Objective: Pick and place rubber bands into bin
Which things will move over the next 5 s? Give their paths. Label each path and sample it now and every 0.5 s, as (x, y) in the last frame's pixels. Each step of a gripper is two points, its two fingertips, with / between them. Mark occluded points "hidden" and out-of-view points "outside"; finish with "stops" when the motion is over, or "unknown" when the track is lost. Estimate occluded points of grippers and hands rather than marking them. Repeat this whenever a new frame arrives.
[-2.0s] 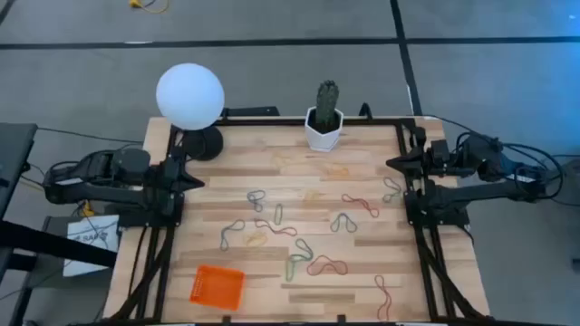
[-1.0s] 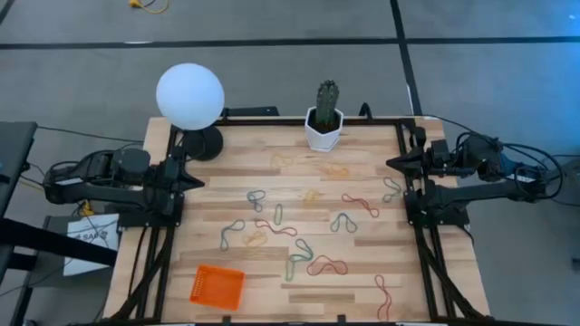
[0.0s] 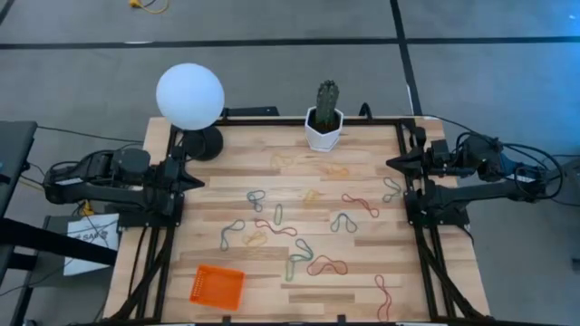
yellow rubber band: (336, 170) (336, 170) (336, 170) (336, 170) (336, 170) (336, 170) (336, 170) (336, 170) (336, 170) (328, 172) (303, 178)
robot's left gripper: (206, 185)/(206, 185) (207, 178)/(207, 178) (210, 166)/(210, 166) (228, 153)/(230, 157) (230, 164)/(231, 170) (233, 188)/(232, 193) (242, 184)/(243, 188) stops
robot's right gripper: (385, 163)/(385, 162) (385, 163)/(385, 162) (386, 161)/(386, 160) (374, 130)/(374, 130) (340, 150)/(341, 145) (330, 185)/(332, 176) (337, 184)/(340, 176) (339, 176)/(343, 170) (342, 179)/(345, 173) (335, 174)/(335, 174) (296, 175)/(296, 175)

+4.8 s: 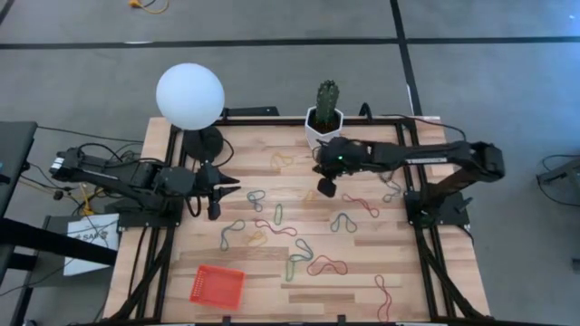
yellow rubber band: (316, 175) (283, 182) (263, 185) (253, 185) (243, 185) (226, 218) (210, 250) (212, 270) (222, 278) (215, 280) (210, 283)
robot's left gripper: (240, 182)/(241, 187) (242, 181)/(242, 186) (242, 179)/(243, 188) (240, 175)/(242, 183) (241, 178)/(241, 179) (239, 203)/(239, 203) (205, 249)/(205, 249) (195, 277)/(195, 277) (214, 275)/(214, 275) (218, 270)/(217, 273) (228, 256)/(227, 260)
robot's right gripper: (311, 171)/(311, 171) (278, 180)/(278, 180) (248, 179)/(248, 179) (242, 179)/(242, 179) (243, 179)/(243, 179) (248, 186)/(248, 179) (266, 195)/(265, 188) (267, 194)/(267, 187) (267, 194)/(266, 187) (267, 191)/(267, 184) (268, 188)/(267, 180)

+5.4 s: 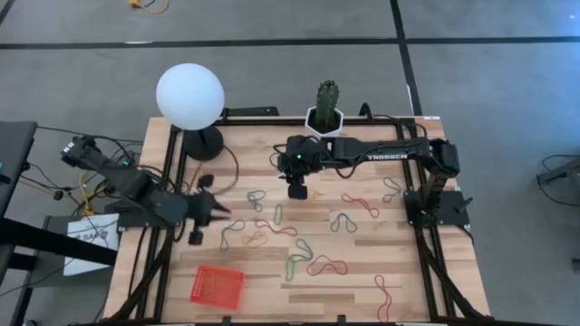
robot's left gripper: (230, 211)/(229, 216) (221, 186)/(221, 191) stops
robot's right gripper: (280, 176)/(280, 169) (275, 154)/(277, 148) (282, 157)/(284, 152) (285, 162)/(288, 157) (284, 163)/(286, 159) (269, 154)/(271, 149) (280, 152)/(281, 152) (297, 139)/(297, 139) (302, 133)/(302, 133) (312, 135)/(312, 135) (321, 141)/(321, 141)

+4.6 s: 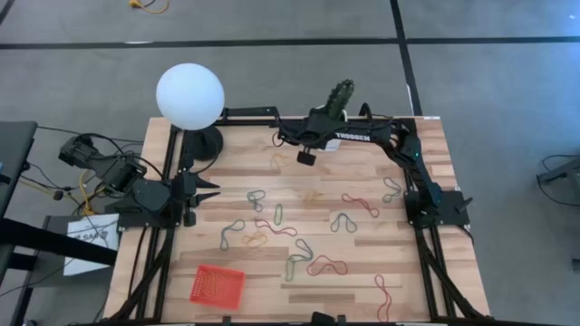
cactus in white pot: (331, 119) (332, 119) (332, 119) (332, 119) (332, 119) (336, 118) (341, 118) (342, 118) (343, 119) (350, 119) (355, 119)
robot's right gripper: (314, 136)/(314, 136) (324, 142)/(324, 142) (301, 145)/(301, 145) (306, 141)/(306, 140) (312, 139)/(312, 139) (323, 146)/(323, 146) (333, 146)/(333, 146) (306, 146)/(306, 146) (313, 131)/(313, 131) (323, 133)/(323, 133) (328, 135)/(328, 135)

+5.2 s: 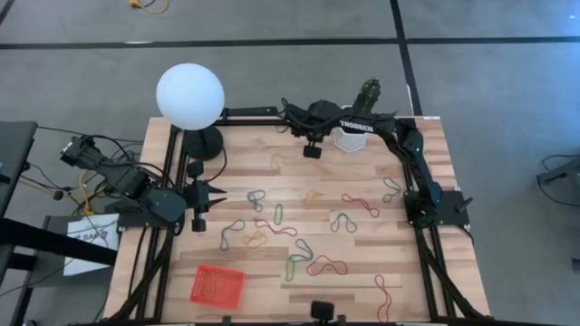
yellow rubber band: (312, 197) (312, 197) (312, 197) (312, 197) (312, 197) (312, 197) (312, 197) (310, 196) (300, 189) (291, 181) (257, 189)
robot's left gripper: (227, 193)/(227, 198) (226, 193)/(227, 198) (226, 191)/(227, 196) (226, 185)/(227, 189) (226, 183)/(227, 188) (226, 186)/(227, 190) (226, 187)/(227, 191) (226, 187)/(227, 192) (226, 187)/(227, 192) (228, 183)/(230, 187) (229, 180)/(230, 185)
robot's right gripper: (316, 134)/(316, 134) (301, 135)/(301, 135) (322, 147)/(322, 147) (339, 190)/(339, 189) (315, 200)/(315, 194) (309, 204)/(309, 198) (308, 200)/(308, 194) (308, 195)/(309, 189) (309, 196)/(309, 194) (291, 177)/(291, 176) (259, 181)/(259, 181)

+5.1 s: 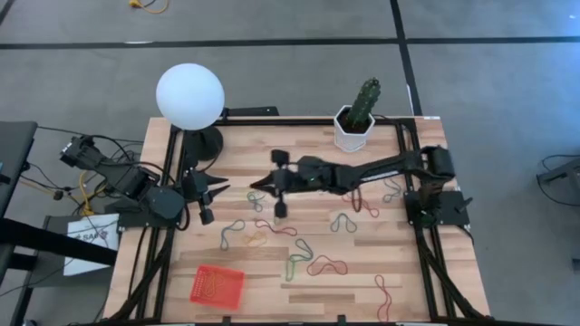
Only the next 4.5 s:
yellow rubber band: (250, 190) (227, 192) (227, 190) (227, 190) (220, 230) (222, 254) (227, 275) (229, 287) stops
robot's left gripper: (229, 181)/(230, 185) (230, 186)/(231, 192) (226, 187)/(229, 196) (227, 187)/(227, 187) (222, 223)/(222, 223) (213, 277)/(213, 277) (220, 296)/(220, 296) (222, 285)/(222, 285) (217, 288)/(217, 288) (218, 285)/(217, 287)
robot's right gripper: (250, 186)/(250, 186) (228, 186)/(228, 186) (227, 184)/(227, 184) (227, 182)/(227, 182) (247, 194)/(247, 186) (259, 195)/(259, 188) stops

